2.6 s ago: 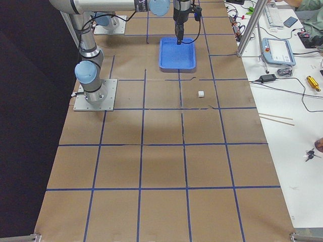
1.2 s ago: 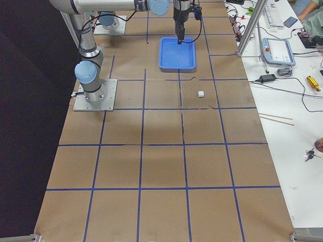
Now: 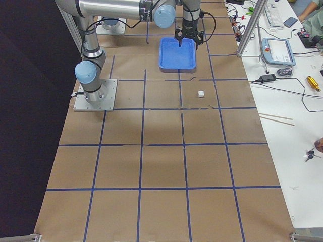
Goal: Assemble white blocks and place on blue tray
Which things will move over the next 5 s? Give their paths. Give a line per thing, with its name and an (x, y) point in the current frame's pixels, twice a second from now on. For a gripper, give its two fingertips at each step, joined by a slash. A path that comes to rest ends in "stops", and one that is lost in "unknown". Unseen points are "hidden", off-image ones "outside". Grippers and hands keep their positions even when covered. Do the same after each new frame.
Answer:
white block: hidden hidden hidden (197, 17) (197, 16) (196, 22) (189, 33) (182, 41) (177, 48) (177, 51) (177, 52)
robot's left gripper: (196, 6)/(186, 7) (199, 11)/(190, 12) (199, 16)/(190, 16) (199, 18)/(192, 18) (197, 16)/(194, 17) (198, 23)/(194, 23) (187, 36)/(183, 36) (181, 44)/(177, 45) (179, 49)/(174, 49) (179, 52)/(173, 52) (181, 44)/(169, 44)
robot's right gripper: (181, 47)/(196, 50) (184, 63)/(201, 63) (190, 78)/(206, 77) (196, 87)/(210, 86) (196, 92)/(210, 92) (196, 95)/(209, 94) (195, 95)/(208, 94) (195, 95)/(206, 95) (196, 95)/(205, 95) (198, 95)/(204, 95) (199, 95)/(204, 95)

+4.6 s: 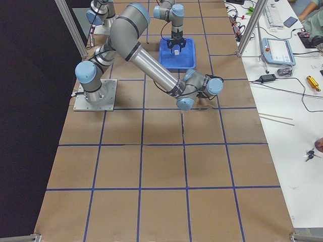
white block: hidden hidden hidden hidden (186, 58) (182, 57) (179, 56) stops
robot's left gripper: (180, 51)/(172, 52) (180, 40)/(169, 40) (182, 19)/(171, 22) (181, 4)/(172, 10) outside/(173, 3) outside/(174, 1) stops
robot's right gripper: (199, 95)/(204, 95) (200, 94)/(205, 94) (201, 87)/(206, 86) (191, 72)/(196, 72) (184, 61)/(188, 61) (178, 54)/(183, 54) (176, 57)/(180, 56) stops

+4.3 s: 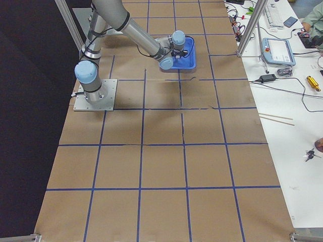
robot's right gripper: (175, 57)/(180, 57) (175, 56)/(179, 56) (175, 56)/(179, 56) (174, 56)/(179, 56) (174, 56)/(179, 56) (174, 56)/(179, 56) (174, 56)/(179, 56) (174, 55)/(179, 55) (171, 53)/(181, 54) (172, 53)/(183, 53) (174, 51)/(186, 52)

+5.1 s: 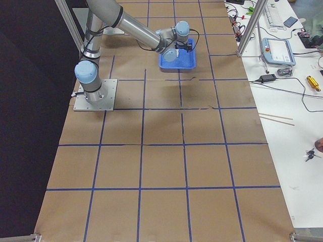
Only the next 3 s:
robot's right gripper: (175, 50)/(187, 51) (178, 51)/(190, 53) (180, 54)/(193, 58) (187, 53)/(198, 60) (190, 47)/(194, 56) (187, 35)/(185, 45) (184, 32)/(182, 42)

